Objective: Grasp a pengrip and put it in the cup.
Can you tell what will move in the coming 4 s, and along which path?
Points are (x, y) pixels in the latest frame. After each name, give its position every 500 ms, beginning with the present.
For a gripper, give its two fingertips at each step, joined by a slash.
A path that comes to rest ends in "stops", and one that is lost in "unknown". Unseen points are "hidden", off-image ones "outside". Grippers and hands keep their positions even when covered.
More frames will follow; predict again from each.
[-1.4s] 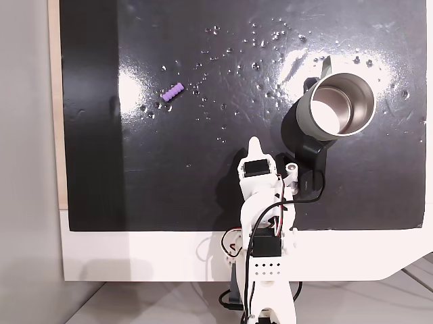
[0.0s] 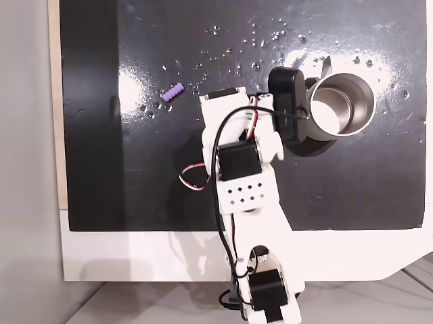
gripper: (221, 104)/(221, 104) (203, 94)/(201, 83) (190, 82)/(185, 64) (180, 97)/(173, 78) (173, 99)/(165, 84) (177, 103)/(177, 102) (197, 83)/(197, 83) (310, 76)/(310, 76) (349, 101)/(349, 101)

